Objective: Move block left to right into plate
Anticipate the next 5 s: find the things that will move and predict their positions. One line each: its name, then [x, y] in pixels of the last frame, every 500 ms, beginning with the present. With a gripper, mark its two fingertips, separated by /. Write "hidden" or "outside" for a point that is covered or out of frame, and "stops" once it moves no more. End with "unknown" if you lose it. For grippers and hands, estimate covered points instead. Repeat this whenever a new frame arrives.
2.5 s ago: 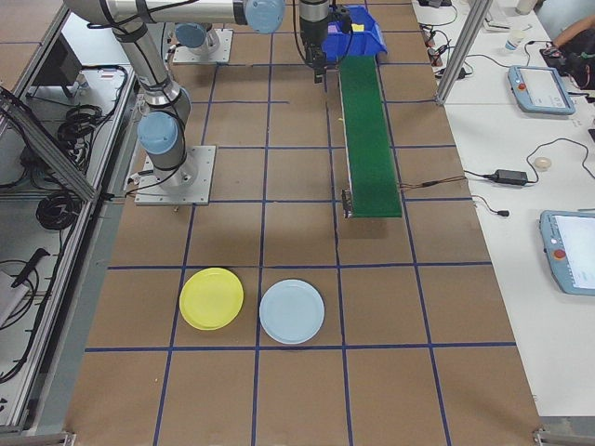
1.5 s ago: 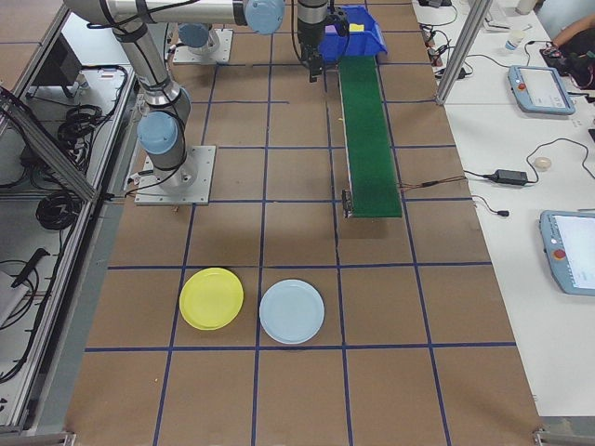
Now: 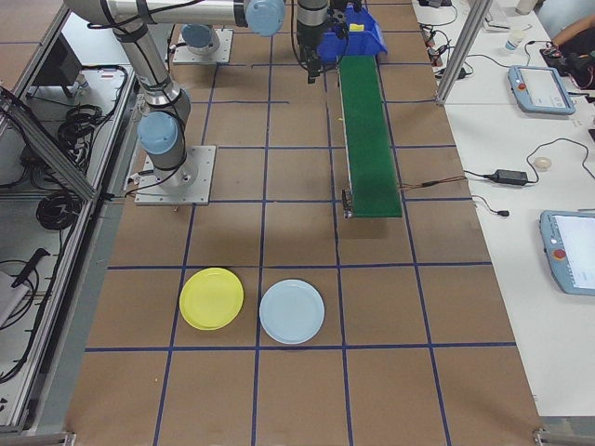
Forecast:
left gripper: [311, 84]/[314, 76] [311, 84]/[314, 76] [311, 84]/[314, 76] [311, 84]/[314, 76] [328, 95]/[331, 87] [345, 107]/[349, 99] [353, 112]/[356, 104] [358, 115]/[361, 107] [362, 118]/[366, 110] [359, 118]/[363, 110] [356, 118]/[360, 110]
right gripper: [334, 24]/[334, 18] [343, 28]/[343, 20] [352, 31]/[352, 23] [361, 34]/[361, 26] outside outside outside outside [359, 29]/[359, 23] [358, 26]/[358, 19] [357, 23]/[357, 15]

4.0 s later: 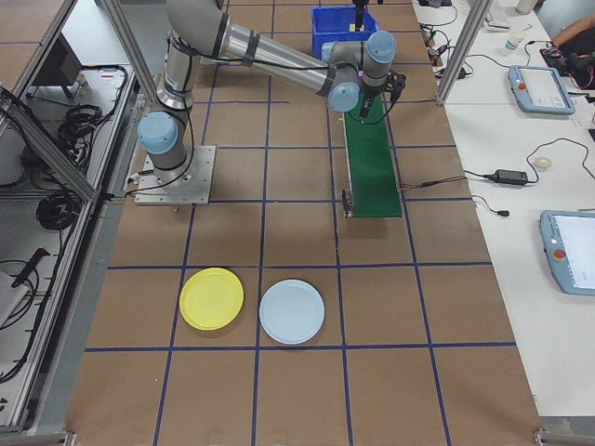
purple block: hidden hidden hidden hidden [364, 105] [365, 109] [367, 114] [368, 118] [360, 139] [331, 195] [302, 251]
yellow block: [356, 29] [356, 24] [355, 19] [357, 20] [359, 24] hidden hidden hidden hidden hidden [361, 81]
left gripper: [363, 118]/[366, 110] [359, 118]/[363, 110] [356, 118]/[360, 110] [355, 118]/[359, 110] [356, 119]/[361, 110] [358, 122]/[362, 112] [360, 124]/[364, 114] [365, 127]/[367, 116] [361, 147]/[360, 135] [335, 203]/[331, 191] [309, 259]/[302, 247]
right gripper: [359, 29]/[359, 23] [358, 26]/[358, 19] [357, 23]/[357, 16] [357, 25]/[357, 18] [358, 32]/[358, 23] [357, 36]/[357, 28] [356, 40]/[356, 33] [355, 43]/[355, 35] outside outside outside

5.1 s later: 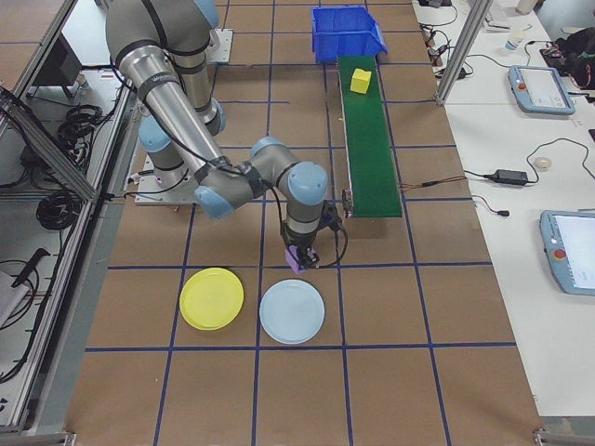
purple block: [297, 258] [289, 277] [280, 296] stops
yellow block: [361, 81] [362, 86] [362, 92] hidden hidden hidden [366, 121] [368, 125] [370, 130] [364, 144] [330, 184]
left gripper: [306, 267]/[297, 255] [301, 285]/[292, 273] [296, 304]/[286, 292] [323, 248]/[318, 238] [357, 175]/[359, 166] [362, 149]/[365, 140] [363, 129]/[367, 120] [365, 127]/[368, 118] [366, 134]/[370, 124] [359, 148]/[363, 138] [326, 188]/[331, 178]

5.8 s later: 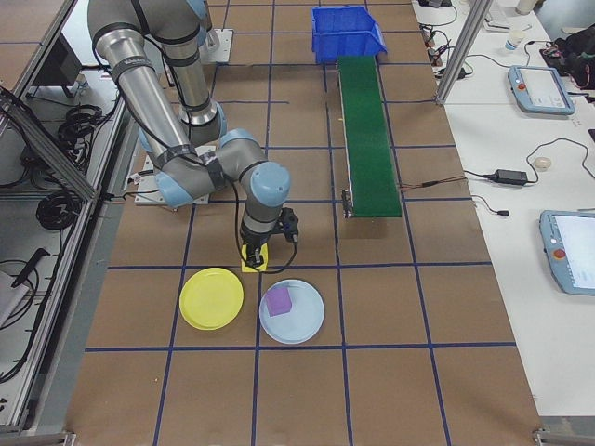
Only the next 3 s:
yellow block: [254, 257] [228, 272] [216, 281] stops
left gripper: [254, 266]/[256, 253] [227, 280]/[228, 268] [218, 293]/[218, 280] [239, 265]/[240, 252] [278, 203]/[282, 193] [304, 138]/[309, 130] [304, 87]/[308, 78]

